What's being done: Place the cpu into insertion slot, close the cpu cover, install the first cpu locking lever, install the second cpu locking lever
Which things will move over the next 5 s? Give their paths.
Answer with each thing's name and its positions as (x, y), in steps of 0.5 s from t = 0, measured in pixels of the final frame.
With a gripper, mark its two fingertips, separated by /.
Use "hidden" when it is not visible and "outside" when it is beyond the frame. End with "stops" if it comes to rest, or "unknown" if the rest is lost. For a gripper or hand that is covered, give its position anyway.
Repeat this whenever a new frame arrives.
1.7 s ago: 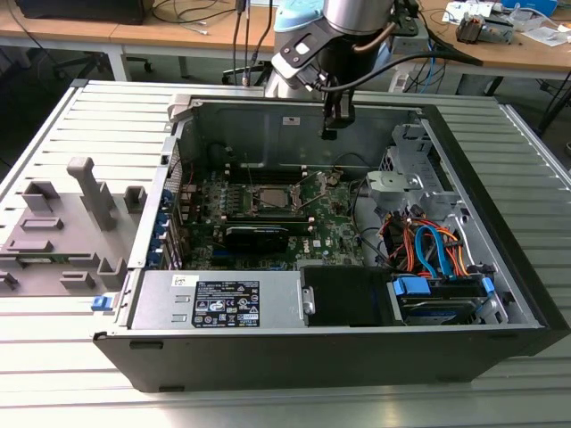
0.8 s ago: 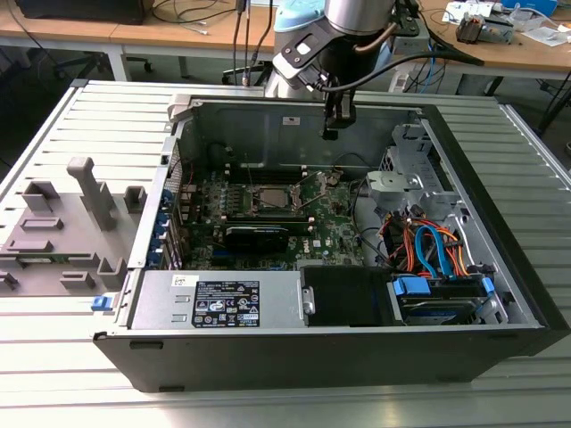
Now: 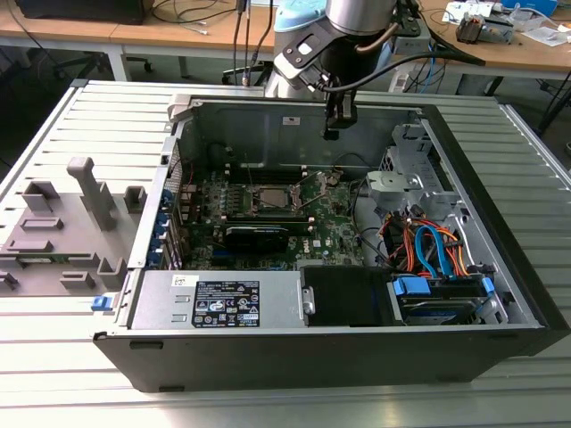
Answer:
gripper: (329, 139)/(329, 139) (330, 139)/(330, 139) (330, 140)/(330, 140) (331, 140)/(331, 140) (331, 141)/(331, 141) (331, 141)/(331, 141) (332, 143)/(332, 143) (334, 145)/(334, 145) (334, 146)/(334, 146) (335, 148)/(334, 148) (335, 151)/(335, 151)

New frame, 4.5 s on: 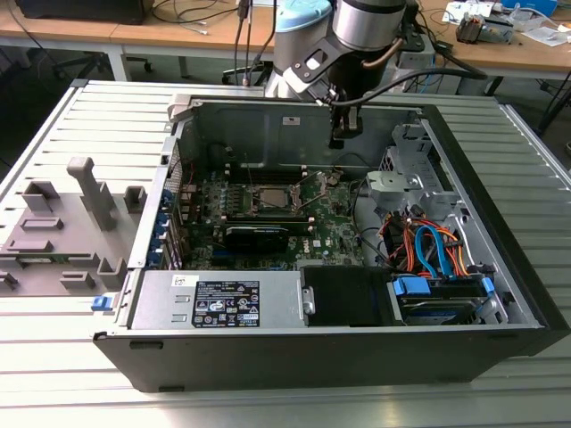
gripper: (335, 148)/(334, 148) (335, 151)/(335, 151) (335, 153)/(335, 153) (335, 155)/(335, 154) (335, 156)/(335, 155) (335, 156)/(335, 156) (335, 157)/(335, 157) (335, 157)/(335, 157) (335, 158)/(335, 158) (334, 161)/(334, 161) (334, 165)/(334, 165)

